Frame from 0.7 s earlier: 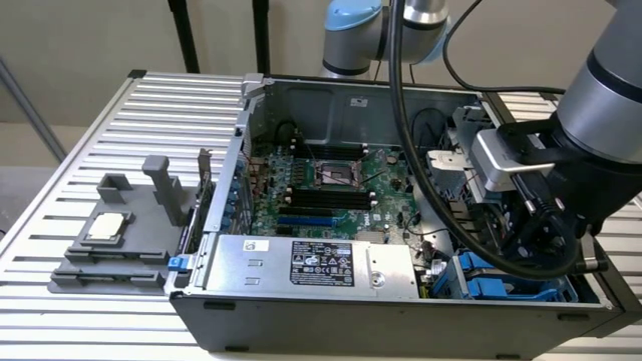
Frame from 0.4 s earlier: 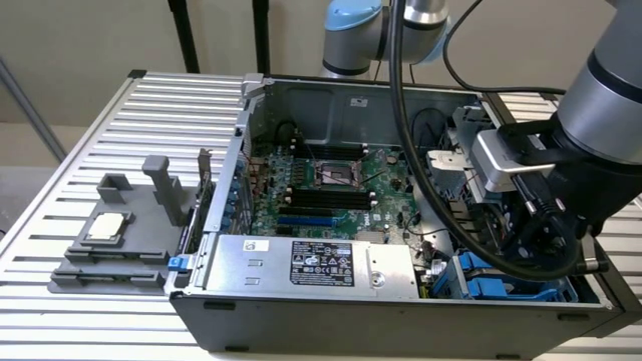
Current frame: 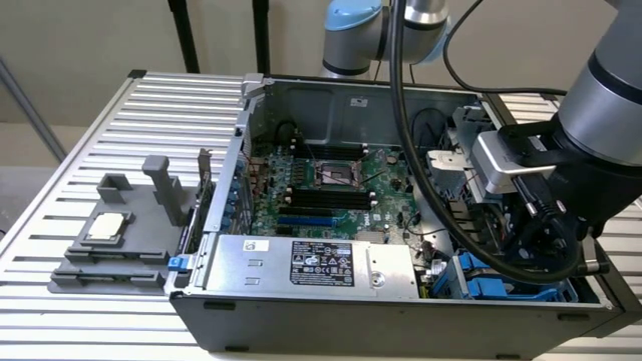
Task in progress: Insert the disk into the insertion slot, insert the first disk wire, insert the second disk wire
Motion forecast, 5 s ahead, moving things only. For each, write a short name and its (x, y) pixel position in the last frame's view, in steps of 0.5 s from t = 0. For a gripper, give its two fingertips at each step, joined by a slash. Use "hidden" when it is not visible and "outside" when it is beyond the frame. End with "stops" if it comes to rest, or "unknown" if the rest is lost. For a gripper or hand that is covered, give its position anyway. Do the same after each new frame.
gripper: (519, 249)/(521, 255) (518, 250)/(521, 255) (518, 250)/(521, 256) (518, 251)/(521, 256) (519, 251)/(522, 257) (519, 252)/(522, 258) (518, 253)/(521, 258) (519, 246)/(526, 258) (523, 239)/(530, 251) (508, 238)/(515, 250) (500, 238)/(507, 250)

